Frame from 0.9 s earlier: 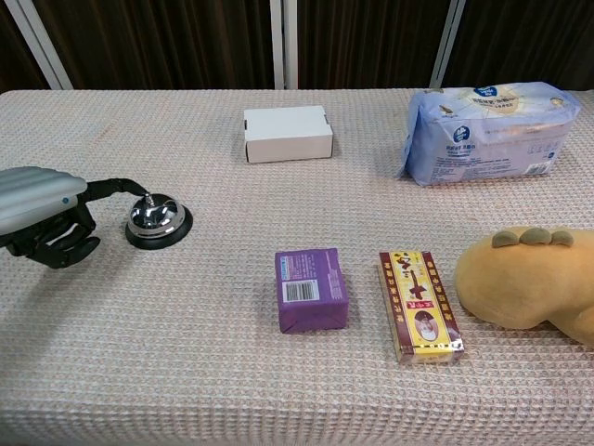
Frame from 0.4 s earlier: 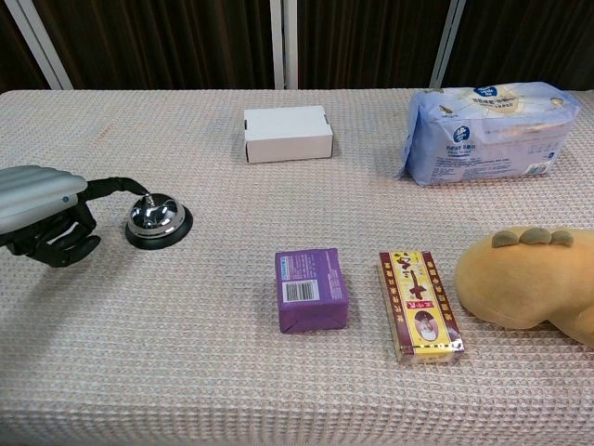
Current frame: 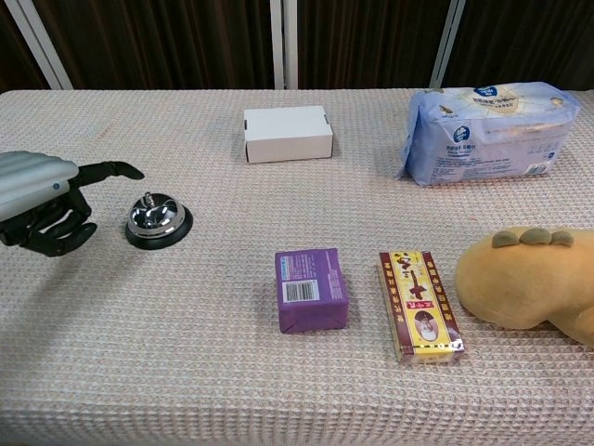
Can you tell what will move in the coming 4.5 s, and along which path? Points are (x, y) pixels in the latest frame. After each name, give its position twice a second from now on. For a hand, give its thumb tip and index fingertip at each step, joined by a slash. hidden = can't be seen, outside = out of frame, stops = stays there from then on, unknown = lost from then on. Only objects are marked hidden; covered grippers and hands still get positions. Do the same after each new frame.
five-fingered robot hand: (95, 227)/(142, 177) (91, 237)/(144, 183) (96, 238)/(148, 186) (97, 238)/(148, 187) (97, 241)/(149, 192) (99, 245)/(151, 195) (99, 236)/(150, 185) (100, 231)/(151, 181) (100, 241)/(151, 191) outside

